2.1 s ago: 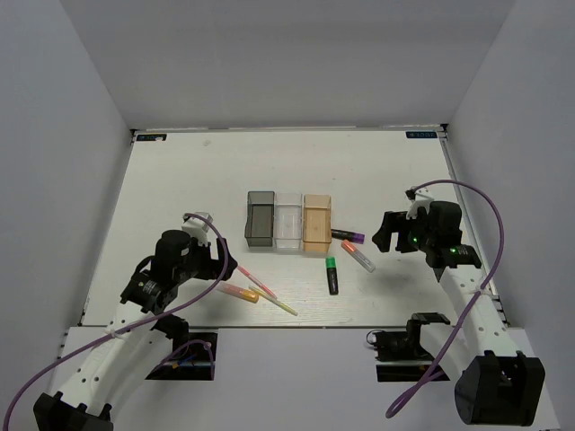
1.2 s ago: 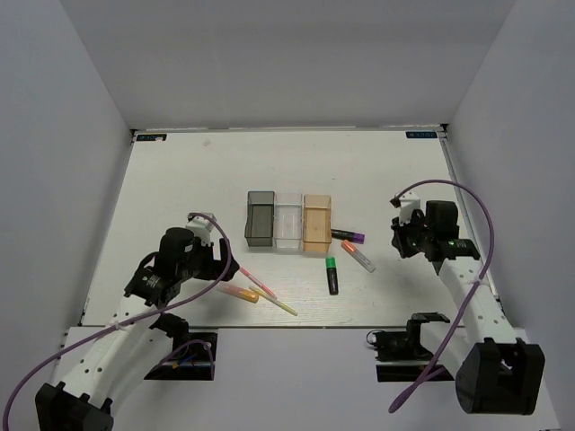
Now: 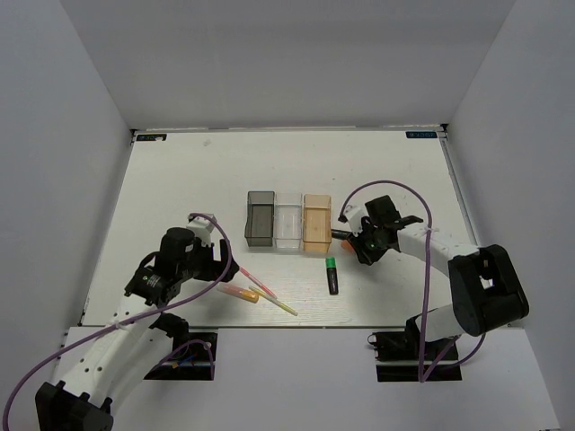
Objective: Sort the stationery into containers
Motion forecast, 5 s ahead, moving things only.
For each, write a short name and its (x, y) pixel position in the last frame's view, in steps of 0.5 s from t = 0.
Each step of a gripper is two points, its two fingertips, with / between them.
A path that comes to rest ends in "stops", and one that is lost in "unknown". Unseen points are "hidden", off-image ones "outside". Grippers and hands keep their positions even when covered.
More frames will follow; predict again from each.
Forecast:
grey highlighter with orange cap: (358, 256) (363, 259) (344, 229) (318, 210) (316, 221) stops
pink highlighter with yellow-orange cap: (237, 292) (237, 292) (237, 292) (237, 292) (237, 292) (237, 292) (237, 292) (237, 294) (239, 292) (263, 256) (317, 208)
robot's left gripper: (211, 262)/(237, 266) (211, 262)/(237, 266) (214, 262)/(237, 266) (214, 263)/(237, 266) (215, 264)/(237, 267) (219, 278)/(227, 275) (214, 301)/(227, 287) (218, 298)/(230, 284) (228, 291)/(228, 291) (245, 244)/(251, 240) (317, 195)/(323, 195)
robot's right gripper: (361, 260)/(365, 256) (367, 264)/(370, 260) (328, 228)/(331, 226) (315, 212)/(320, 211) (314, 217)/(321, 216) (318, 212)/(326, 210) (341, 222)/(352, 219) (347, 219)/(357, 217) (349, 220)/(359, 219) (358, 222)/(358, 222) (364, 229)/(371, 227)

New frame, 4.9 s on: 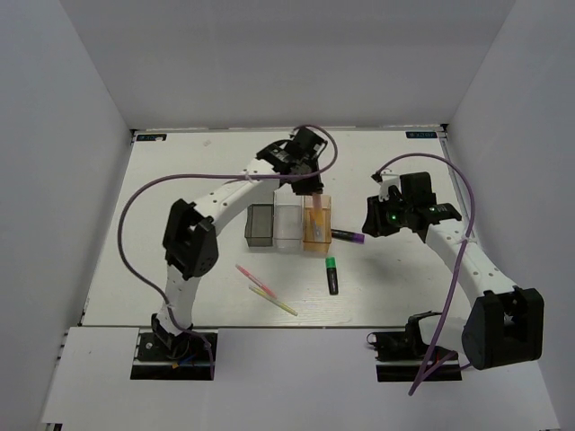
pink highlighter with yellow-orange cap: (317, 206) (317, 217) (322, 223) stops
black highlighter with purple cap: (348, 236) (348, 236) (348, 236) (348, 236) (348, 236) (356, 224) (313, 211) (288, 202) (287, 217) (288, 224) (288, 224)
robot's left gripper: (313, 193)/(320, 192) (313, 203)/(324, 204) (317, 201)/(317, 201) (249, 253)/(269, 259) (237, 273)/(257, 278) (236, 273)/(256, 277) (233, 272)/(254, 275) (231, 273)/(252, 275) (230, 274)/(251, 277) (239, 275)/(242, 276) (229, 282)/(249, 279)
robot's right gripper: (363, 229)/(370, 227) (360, 232)/(377, 226) (357, 240)/(365, 229) (352, 238)/(356, 224) (352, 238)/(353, 233) (370, 239)/(372, 234) (307, 212)/(311, 209) (286, 205)/(291, 205) (286, 209)/(295, 208) (314, 210)/(316, 209) (346, 264)/(350, 261)

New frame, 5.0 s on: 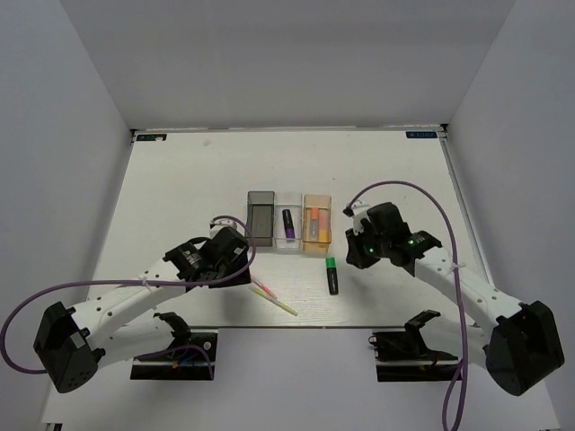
black highlighter with green cap: (332, 276) (332, 276) (332, 277) (332, 281) (311, 277) (287, 230) (283, 208) (295, 215) stops
thin yellow pen: (273, 301) (273, 301) (273, 301) (273, 301) (273, 301) (273, 301) (273, 301) (273, 301) (273, 301) (264, 312) (257, 325)
robot's left gripper: (229, 281)/(249, 278) (231, 284)/(250, 280) (229, 287)/(249, 283) (228, 286)/(248, 282) (227, 286)/(246, 282) (230, 286)/(248, 282) (237, 285)/(252, 279) (237, 286)/(252, 278) (244, 275)/(254, 269) (247, 275)/(250, 274) (248, 270)/(250, 269)
robot's right gripper: (347, 260)/(349, 259) (332, 274)/(342, 270) (326, 272)/(336, 267) (326, 276)/(332, 272) (297, 270)/(301, 265) (282, 227)/(288, 223) (281, 206)/(287, 203) (283, 210)/(297, 203) (313, 220)/(324, 216) (324, 233)/(334, 228) (325, 258)/(333, 249)

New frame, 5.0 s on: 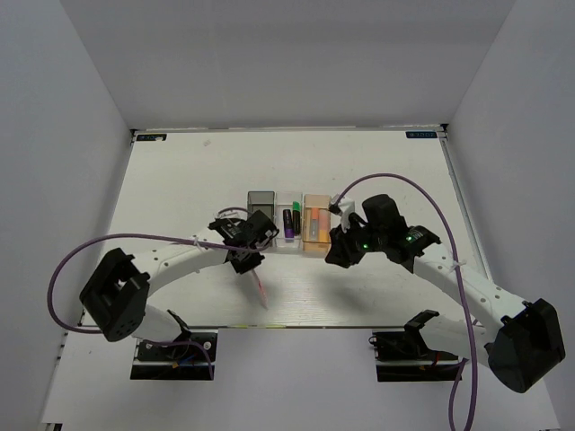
thin pink pen: (259, 286) (269, 227) (259, 207) (255, 217) stops
thin yellow pen: (257, 326) (257, 326) (257, 326) (257, 326) (257, 326) (257, 326) (257, 326) (257, 326) (256, 318) (254, 302) (251, 277)
robot's left gripper: (250, 267)/(252, 266) (266, 206)/(268, 205) (253, 190)/(257, 190) (247, 196)/(260, 194) (195, 240)/(223, 235) (167, 265)/(199, 257) (161, 266)/(192, 257) (160, 267)/(191, 258) (160, 267)/(191, 258) (160, 267)/(191, 258) (189, 263)/(189, 263)
robot's right gripper: (326, 259)/(331, 253) (325, 266)/(325, 266) (323, 275)/(326, 267) (318, 284)/(318, 284) (289, 317)/(289, 317) (266, 334)/(266, 334) (268, 343)/(268, 343) (268, 341)/(268, 341) (268, 331)/(268, 331) (267, 312)/(267, 312) (265, 272)/(265, 272)

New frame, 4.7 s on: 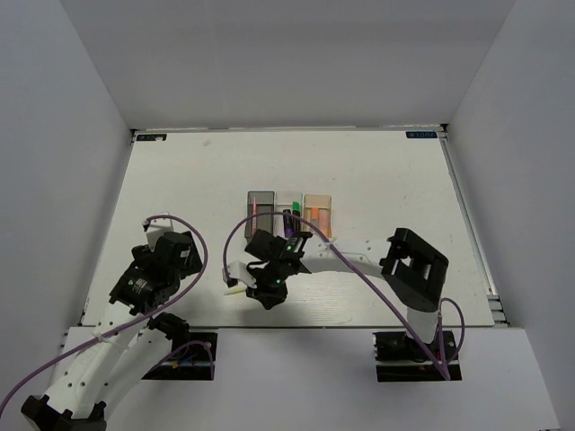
thin pink pen: (254, 218) (254, 218) (254, 218) (254, 218) (254, 218) (254, 218) (254, 218) (251, 208) (250, 205) hidden (250, 204)
thin yellow pen: (252, 288) (249, 267) (247, 249) (248, 249) (248, 249) (248, 249) (248, 249) (249, 243) (248, 256) (252, 232) (257, 201)
dark grey container: (260, 219) (260, 219) (260, 219) (260, 219) (260, 219) (260, 219) (260, 219) (257, 208) (256, 204) stops
robot's left gripper: (159, 267)/(190, 257) (203, 264)/(203, 264) (212, 243)/(227, 239) (227, 237)/(239, 240) (229, 243)/(239, 248) (229, 246)/(239, 253) (227, 247)/(234, 253) (229, 254)/(232, 256) (231, 272)/(232, 274) (237, 253)/(239, 255) (253, 194)/(256, 195)
robot's right gripper: (266, 307)/(265, 303) (276, 266)/(276, 266) (289, 260)/(289, 260) (293, 257)/(293, 257) (294, 256)/(294, 256) (296, 254)/(296, 254) (297, 255)/(297, 255) (299, 250)/(299, 250) (300, 248)/(300, 247) (302, 244)/(302, 244) (311, 234)/(311, 234)

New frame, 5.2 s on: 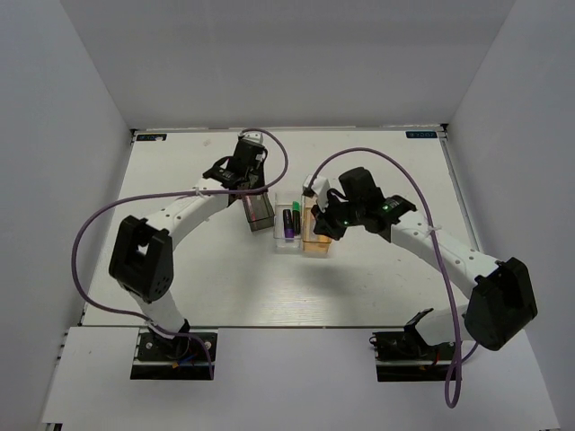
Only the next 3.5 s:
thin pink pen: (250, 204) (250, 204) (250, 205) (251, 210) (251, 218) stops
thin yellow pen: (259, 195) (261, 204) (261, 208) (261, 213) (261, 219) (261, 222) stops
dark grey container: (256, 203) (256, 203) (257, 205) (257, 210) (257, 218) stops
robot's left gripper: (258, 186)/(261, 186) (259, 196)/(262, 196) (260, 211)/(262, 211) (262, 221)/(264, 220) (260, 232)/(262, 232) (257, 228)/(269, 227) (259, 209)/(272, 209) (216, 228)/(246, 227)
robot's right gripper: (314, 231)/(315, 231) (319, 227)/(319, 227) (320, 226)/(320, 226) (320, 227)/(320, 227) (321, 228)/(321, 228) (321, 228)/(321, 228) (321, 229)/(321, 229) (323, 228)/(342, 210)

